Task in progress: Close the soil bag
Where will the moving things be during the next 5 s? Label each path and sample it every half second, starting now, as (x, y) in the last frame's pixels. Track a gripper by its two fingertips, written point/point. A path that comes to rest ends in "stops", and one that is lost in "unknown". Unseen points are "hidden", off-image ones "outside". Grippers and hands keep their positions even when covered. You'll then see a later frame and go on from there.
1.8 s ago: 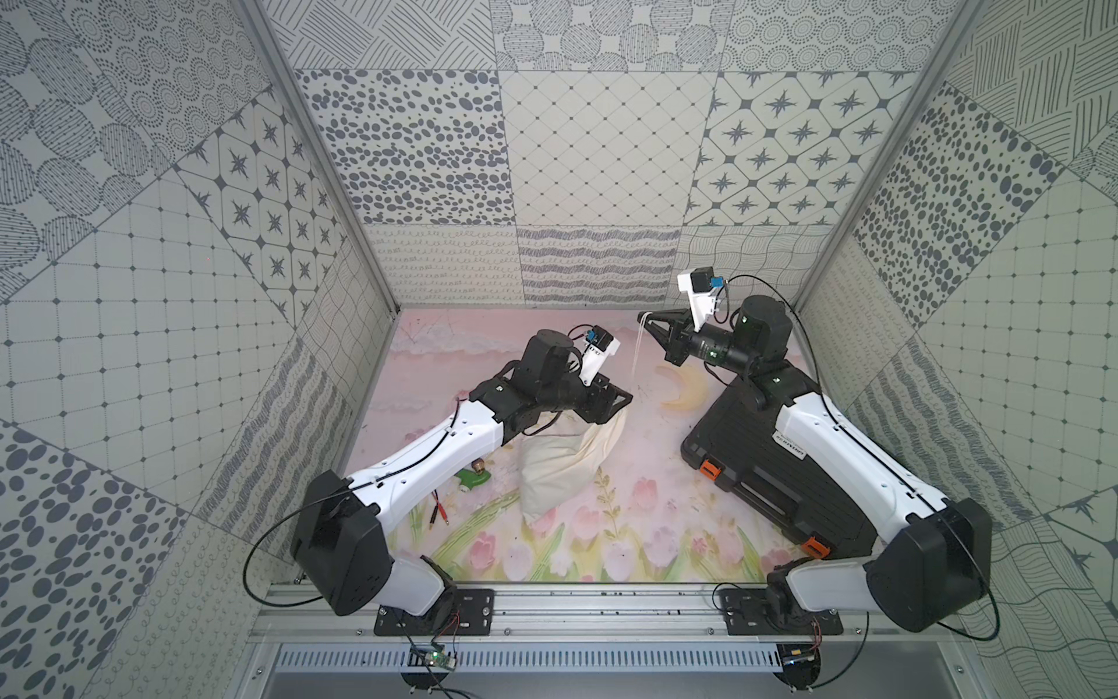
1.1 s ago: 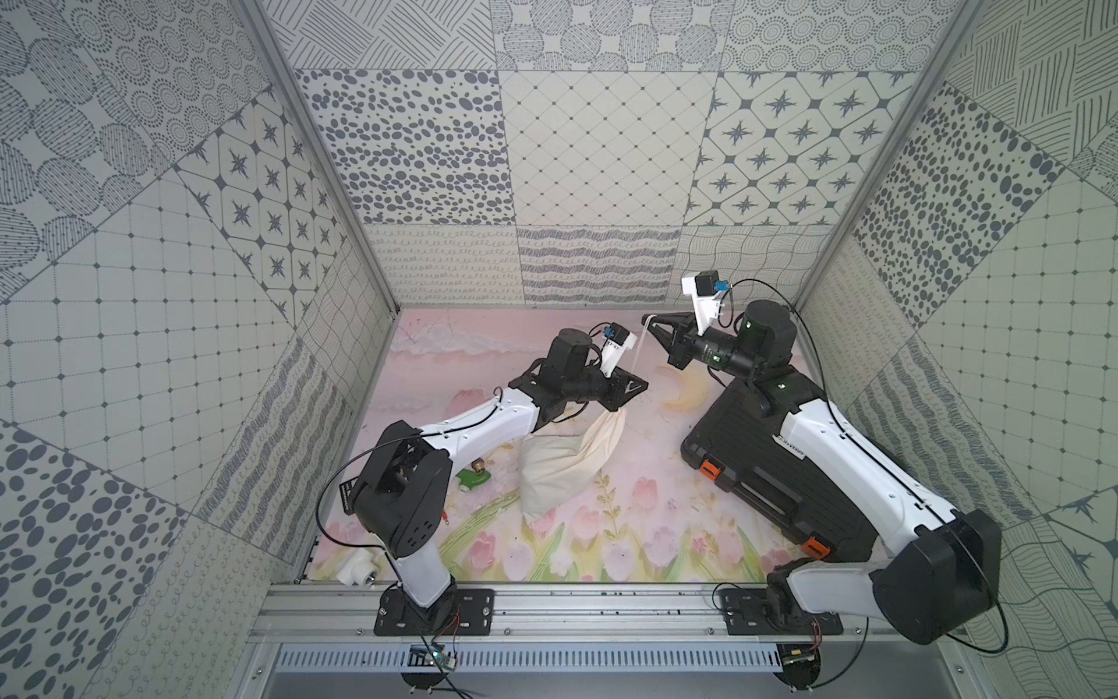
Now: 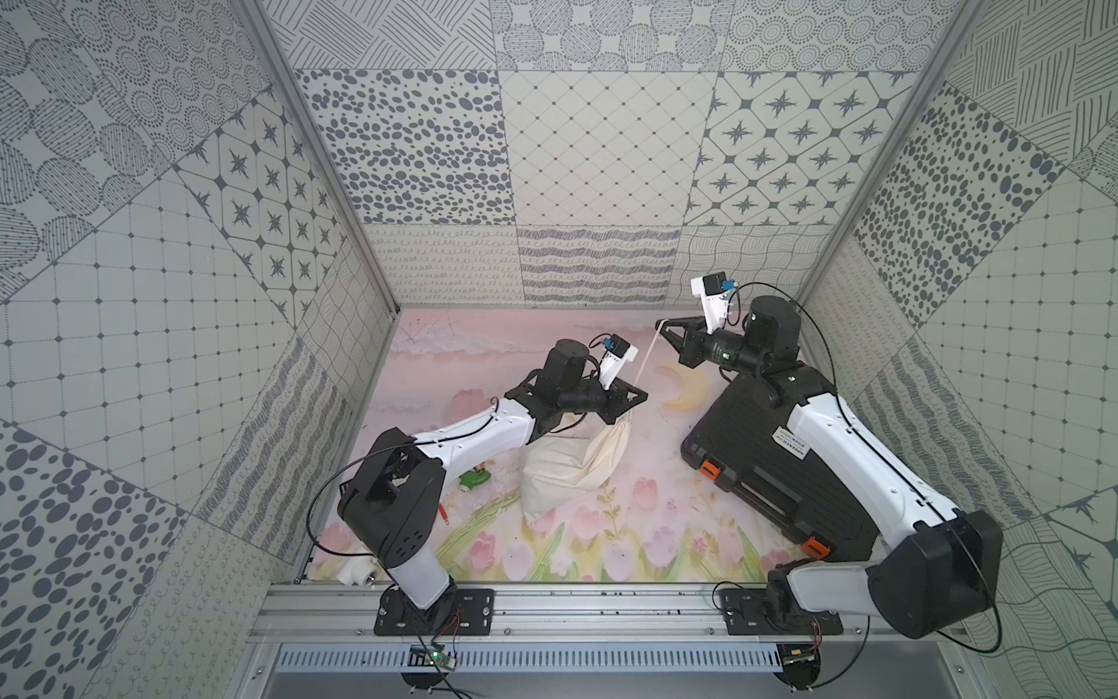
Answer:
robot's left gripper: (643, 395)/(644, 395) (659, 417)/(660, 417) (656, 418)/(657, 419) (652, 422)/(654, 424) (655, 413)/(660, 418) (643, 390)/(655, 400) (643, 373)/(650, 378) (656, 397)/(656, 397) (659, 416)/(659, 417) (663, 430)/(664, 431) (652, 428)/(655, 431)
robot's right gripper: (658, 323)/(659, 323) (662, 336)/(662, 336) (669, 338)/(670, 338) (671, 345)/(672, 345) (663, 329)/(663, 329) (657, 313)/(658, 313) (654, 314)/(655, 313) (654, 323)/(655, 322) (665, 333)/(665, 333) (675, 350)/(676, 350) (675, 349)/(675, 349)

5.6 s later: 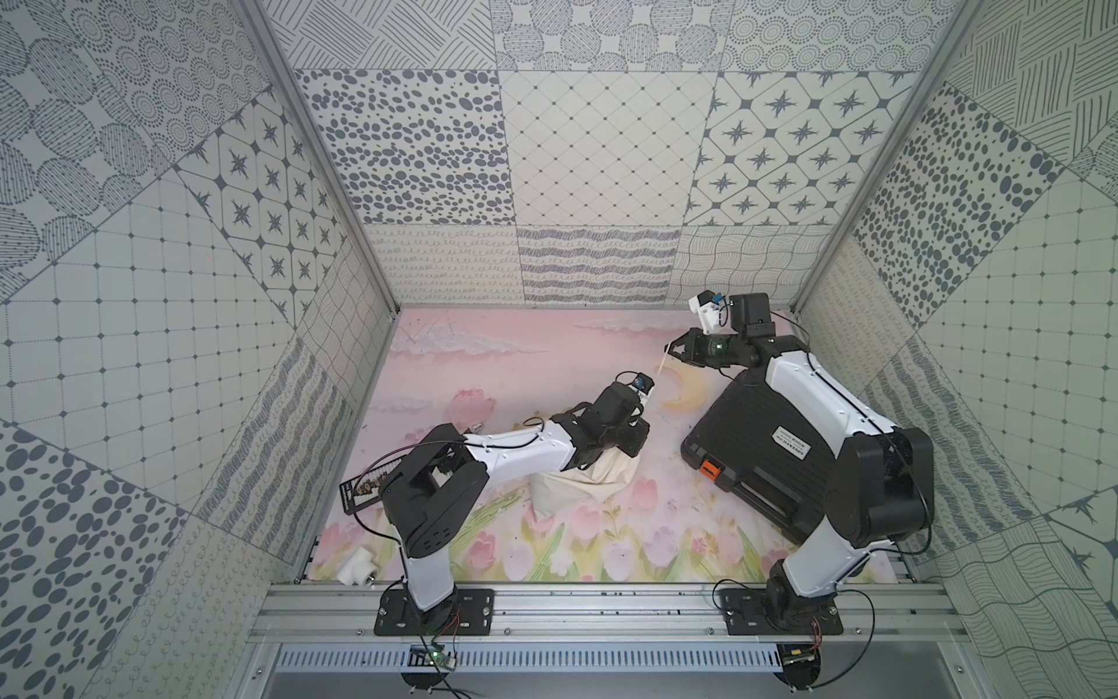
robot's left gripper: (641, 425)/(643, 426) (639, 418)/(645, 422) (621, 406)/(641, 418) (626, 369)/(641, 377) (648, 368)/(649, 369) (660, 413)/(661, 414) (664, 423)/(667, 425) (662, 432)/(663, 433) (650, 432)/(655, 436) (631, 423)/(634, 426) (611, 453)/(625, 462)
robot's right gripper: (668, 345)/(669, 346) (656, 334)/(657, 334) (658, 298)/(658, 298) (650, 304)/(651, 304) (650, 305)/(651, 305) (650, 329)/(651, 329) (662, 340)/(663, 340) (665, 351)/(666, 351) (667, 349)/(668, 349) (659, 344)/(659, 344) (661, 339)/(669, 339)

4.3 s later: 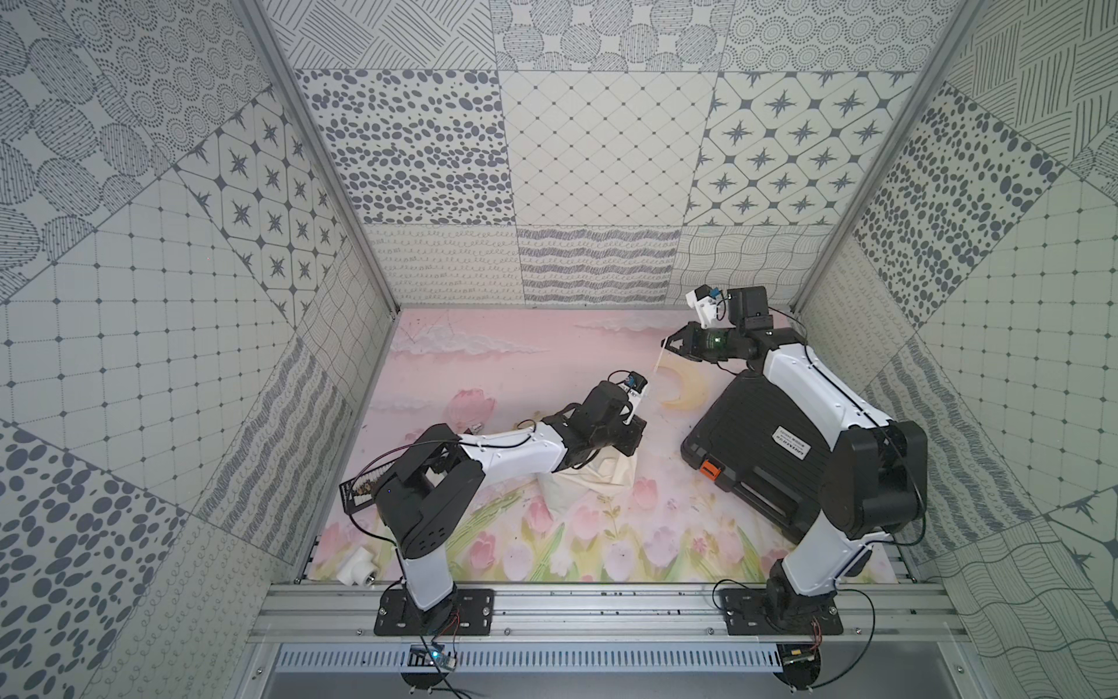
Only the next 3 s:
robot's left gripper: (640, 423)/(644, 426) (619, 441)/(627, 446) (605, 440)/(628, 453) (528, 409)/(566, 414) (454, 432)/(495, 426) (455, 424)/(495, 423) (453, 405)/(494, 404)
robot's right gripper: (665, 341)/(665, 341) (656, 355)/(657, 355) (663, 345)/(678, 342) (701, 351)/(743, 350) (716, 387)/(759, 389) (719, 384)/(763, 386) (713, 394)/(755, 395)

